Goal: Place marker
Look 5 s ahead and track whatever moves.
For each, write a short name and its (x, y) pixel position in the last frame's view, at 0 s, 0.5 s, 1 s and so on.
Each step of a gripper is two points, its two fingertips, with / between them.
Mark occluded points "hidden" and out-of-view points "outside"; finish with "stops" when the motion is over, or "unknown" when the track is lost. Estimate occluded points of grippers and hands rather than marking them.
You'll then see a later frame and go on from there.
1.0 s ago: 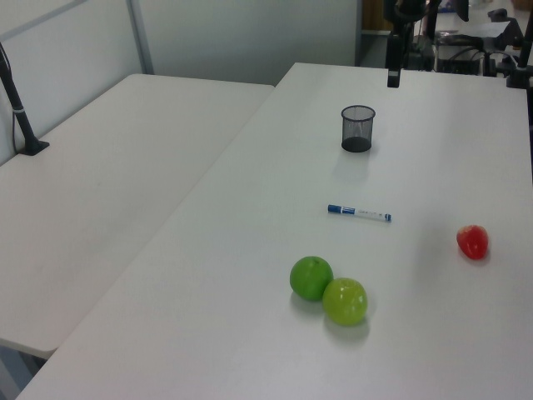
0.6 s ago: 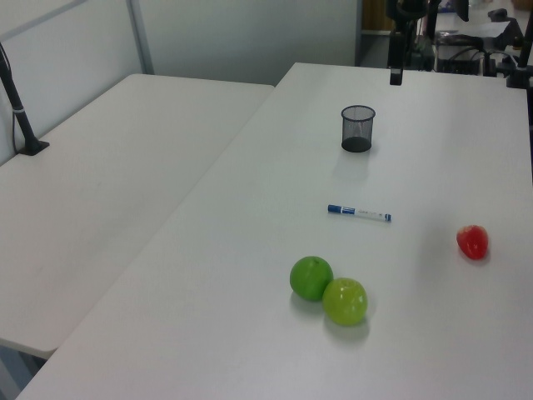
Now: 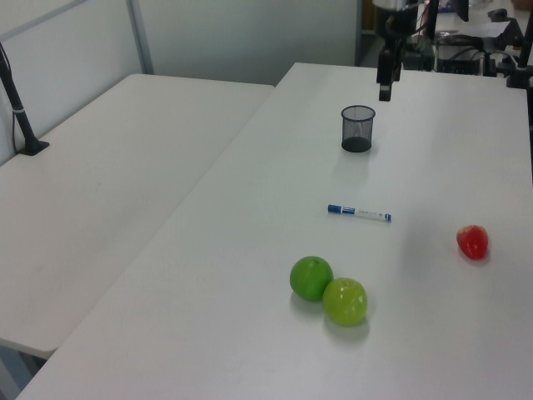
blue and white marker: (359, 213) (359, 213) (359, 213) (359, 213) (359, 213) (359, 213) (359, 210) (359, 191) (364, 134) (374, 106) (380, 83)
gripper: (393, 82)/(384, 100) (372, 124)/(363, 143) (361, 166)/(354, 187) (355, 186)/(348, 208) (350, 200)/(344, 218) (347, 208)/(344, 214) (346, 209)/(345, 214) (342, 199)/(340, 203) (349, 133)/(347, 137) (359, 104)/(357, 107) (366, 82)/(363, 85)

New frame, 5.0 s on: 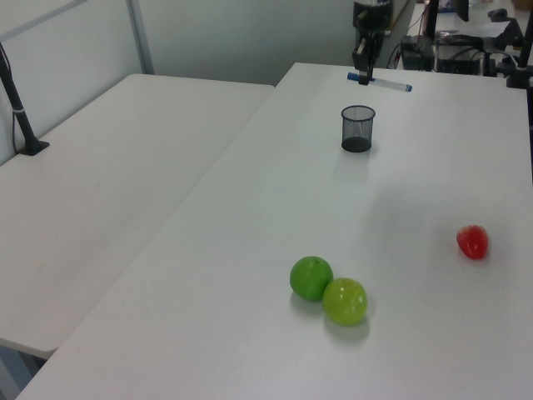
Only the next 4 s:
blue and white marker: (380, 82) (364, 68) (350, 68) (345, 86) (347, 99) (352, 116) (355, 123) stops
gripper: (366, 81)/(363, 84) (352, 63)/(349, 65) (340, 61)/(337, 64) (336, 78)/(333, 81) (338, 95)/(335, 98) (340, 95)/(334, 101) (347, 87)/(331, 102) (338, 76)/(323, 91) (334, 75)/(320, 92)

